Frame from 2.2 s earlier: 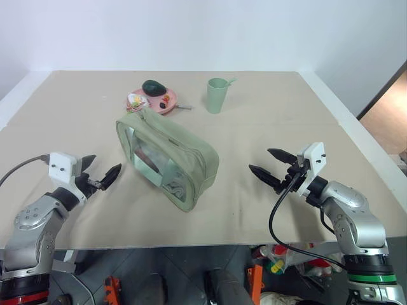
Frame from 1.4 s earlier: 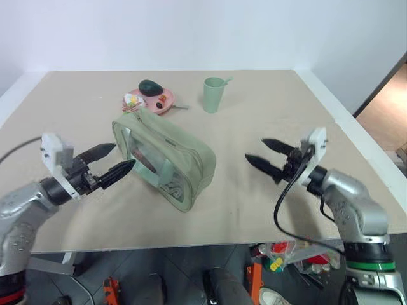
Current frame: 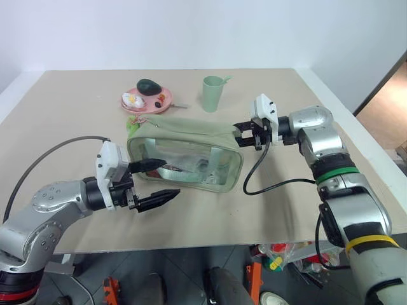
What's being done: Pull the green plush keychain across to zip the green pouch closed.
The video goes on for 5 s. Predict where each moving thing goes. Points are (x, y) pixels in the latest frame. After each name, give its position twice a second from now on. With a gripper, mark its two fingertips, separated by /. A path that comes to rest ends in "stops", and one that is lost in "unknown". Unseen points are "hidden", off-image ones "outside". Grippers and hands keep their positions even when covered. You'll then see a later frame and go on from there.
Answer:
green pouch with clear window: (186, 153) (186, 153) (186, 153) (186, 153) (191, 151) (196, 148) (193, 150) (193, 151) (195, 153) stops
green plush keychain: (134, 127) (135, 127) (135, 127) (135, 128) (136, 131) (137, 136) (133, 134) (130, 132) (138, 134) stops
left gripper: (167, 163)/(181, 190) (169, 163)/(183, 191) (175, 164)/(187, 195) (177, 167)/(188, 198) (170, 162)/(183, 191) (142, 144)/(161, 163) (116, 133)/(137, 137) (119, 134)/(136, 134) (124, 128)/(136, 129) (133, 134)/(137, 135) (133, 138)/(137, 140)
right gripper: (233, 125)/(233, 140) (252, 112)/(244, 134) (246, 127)/(234, 148) (237, 144)/(225, 158) (242, 143)/(233, 149) (246, 136)/(237, 143) (243, 141)/(234, 148) (243, 144)/(234, 152) (245, 147)/(236, 154) stops

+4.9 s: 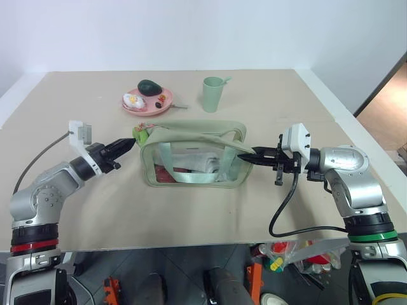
green pouch with clear window: (196, 154) (196, 154) (196, 154) (197, 154) (198, 154) (199, 154) (200, 153) (203, 152) (207, 152) (208, 150) (209, 142)
green plush keychain: (141, 135) (139, 134) (137, 129) (161, 124) (191, 125) (186, 125) (184, 124) (188, 123) (191, 123) (209, 110) (272, 88)
left gripper: (134, 139)/(136, 140) (130, 135)/(141, 140) (134, 128)/(137, 130) (155, 122)/(159, 127) (183, 123)/(188, 132) (137, 139)/(154, 156) (153, 141)/(162, 147) (157, 142)/(163, 144) (162, 142)/(167, 146) (163, 141)/(168, 144) (165, 134)/(171, 136)
right gripper: (246, 148)/(237, 156) (246, 148)/(237, 155) (246, 148)/(237, 156) (248, 148)/(239, 156) (249, 149)/(240, 156) (249, 148)/(240, 156) (251, 147)/(236, 162) (224, 132)/(213, 151) (190, 115)/(187, 133) (211, 111)/(207, 118) (274, 87)/(270, 94)

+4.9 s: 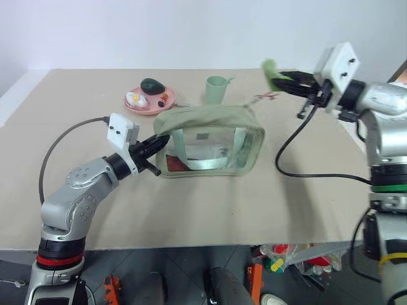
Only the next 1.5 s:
green plush keychain: (273, 75) (270, 142) (273, 138) (261, 162)
left gripper: (165, 133)/(170, 136) (166, 135)/(172, 138) (162, 132)/(176, 139) (141, 120)/(165, 134)
right gripper: (275, 74)/(271, 81) (269, 141)/(265, 146) (275, 130)/(267, 139) (306, 112)/(282, 133)

